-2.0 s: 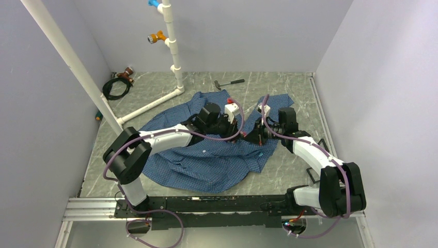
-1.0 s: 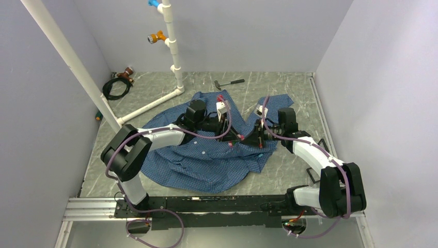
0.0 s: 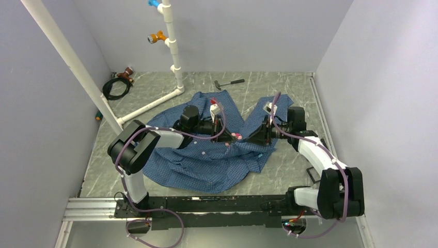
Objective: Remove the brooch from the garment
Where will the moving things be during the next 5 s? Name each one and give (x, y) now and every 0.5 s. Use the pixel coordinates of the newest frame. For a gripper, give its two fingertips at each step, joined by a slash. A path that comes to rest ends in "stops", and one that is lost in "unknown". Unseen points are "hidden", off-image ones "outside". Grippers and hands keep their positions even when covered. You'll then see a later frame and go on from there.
robot's left gripper: (236, 140)/(236, 140) (235, 135)/(235, 135) (235, 135)/(235, 135) (235, 137)/(235, 137) (237, 140)/(237, 140) (237, 139)/(236, 141) (233, 129)/(234, 135) (237, 136)/(237, 139) (238, 140)/(238, 140) stops
robot's right gripper: (246, 140)/(248, 137) (238, 146)/(238, 146) (241, 143)/(242, 139) (245, 136)/(247, 128) (241, 139)/(241, 133) (239, 139)/(239, 139) (241, 138)/(241, 137) (241, 138)/(241, 138) (240, 142)/(241, 139) stops

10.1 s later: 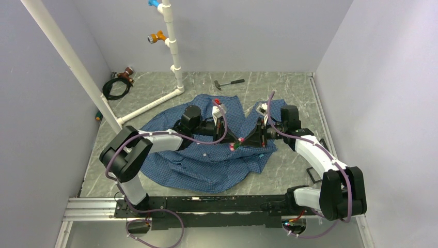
robot's left gripper: (239, 140)/(239, 140) (238, 139)/(238, 139) (238, 139)/(238, 139) (233, 136)/(233, 142) (238, 147)/(238, 150) (238, 147)/(238, 147) (238, 146)/(238, 146) (238, 146)/(238, 146) (231, 133)/(233, 138) (232, 134)/(234, 137) (237, 136)/(238, 139)

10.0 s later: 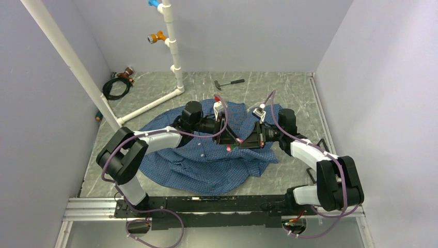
robot's left gripper: (238, 139)/(239, 143) (240, 136)/(241, 141) (242, 136)/(243, 140) (237, 128)/(239, 132) (227, 129)/(229, 133) (232, 131)/(235, 135) (236, 134)/(239, 139) (236, 135)/(239, 140) (235, 129)/(238, 134) (237, 134)/(239, 139) (237, 137)/(239, 141)

